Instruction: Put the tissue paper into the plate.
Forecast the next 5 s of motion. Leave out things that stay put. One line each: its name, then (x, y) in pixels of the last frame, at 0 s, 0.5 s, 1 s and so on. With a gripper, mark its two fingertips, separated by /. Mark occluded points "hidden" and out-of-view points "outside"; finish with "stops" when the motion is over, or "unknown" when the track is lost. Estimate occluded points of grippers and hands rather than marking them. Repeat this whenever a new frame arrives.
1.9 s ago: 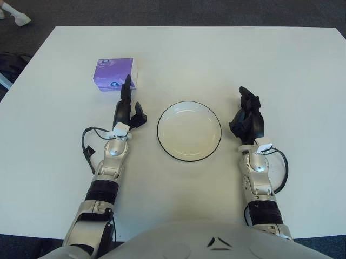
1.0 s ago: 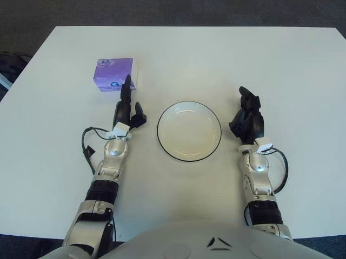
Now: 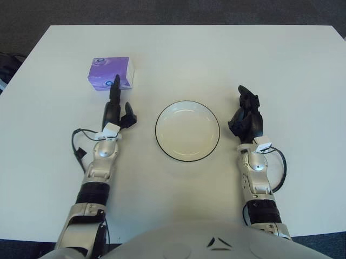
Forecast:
left gripper: (128, 103)/(118, 76) (111, 91)/(100, 53) (94, 80)/(82, 31) (90, 67)/(79, 14) (105, 53)/(98, 4) (119, 47)/(117, 0) (121, 55)/(124, 10) (119, 68)/(129, 27) (117, 80)/(134, 44) (115, 86)/(132, 55) (113, 87)/(130, 57)
right gripper: (229, 123)/(240, 86) (229, 121)/(240, 85) (229, 119)/(240, 83) (228, 117)/(239, 81) (226, 114)/(237, 79) stops

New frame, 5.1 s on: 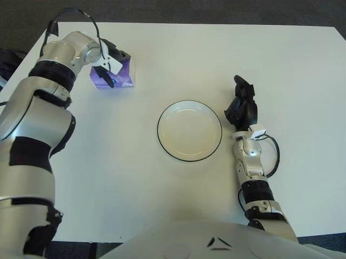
left gripper: (113, 87)/(130, 57) (109, 82)/(123, 49) (106, 77)/(120, 40) (107, 73)/(124, 34) (110, 72)/(127, 32) (112, 72)/(129, 33) (121, 78)/(130, 44) (122, 84)/(133, 51) (125, 86)/(135, 54) (124, 85)/(133, 52) (122, 84)/(130, 50)

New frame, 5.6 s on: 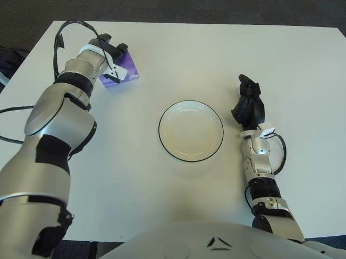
purple tissue pack: (116, 67) (116, 68) (116, 69) (116, 70) (117, 71) (118, 71) (118, 71) (124, 68) (139, 59) (156, 50) (171, 51)
left gripper: (119, 83)/(126, 48) (116, 85)/(125, 51) (116, 85)/(125, 52) (117, 86)/(126, 53) (118, 86)/(127, 54) (120, 86)/(127, 54) (122, 85)/(126, 52) (128, 83)/(129, 50) (144, 75)/(143, 39) (158, 68)/(160, 29) (168, 71)/(178, 30)

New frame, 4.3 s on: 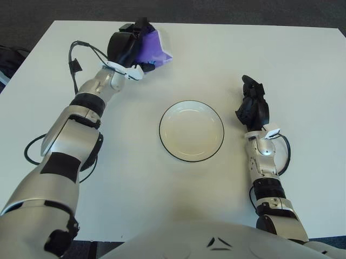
purple tissue pack: (150, 50) (165, 51) (182, 66) (191, 97) (189, 115) (188, 122) (186, 123) (188, 124) stops
left gripper: (154, 67)/(152, 29) (164, 70)/(170, 30) (174, 85)/(189, 46) (175, 111)/(201, 79) (170, 125)/(203, 99) (167, 130)/(203, 107) (166, 130)/(201, 109) (168, 132)/(203, 110) (168, 134)/(204, 110) (168, 135)/(206, 110) (166, 136)/(207, 110)

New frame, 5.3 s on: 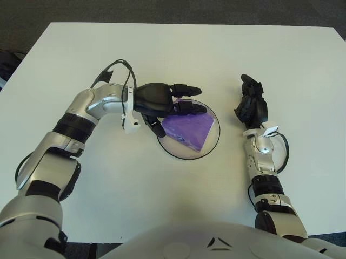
left gripper: (164, 137)/(207, 111) (160, 135)/(206, 108) (159, 134)/(205, 108) (160, 114)/(192, 72) (143, 89)/(155, 54) (137, 80)/(137, 51) (137, 84)/(132, 58) (135, 92)/(127, 65) (136, 94)/(126, 65) stops

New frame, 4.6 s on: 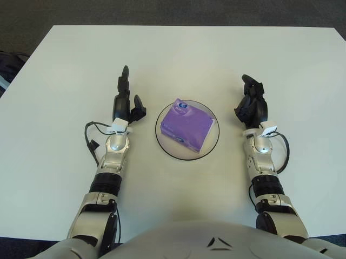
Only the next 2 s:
right gripper: (235, 110)/(243, 76) (235, 112)/(242, 78) (236, 116)/(243, 80) (236, 119)/(244, 83) (236, 120)/(244, 84)

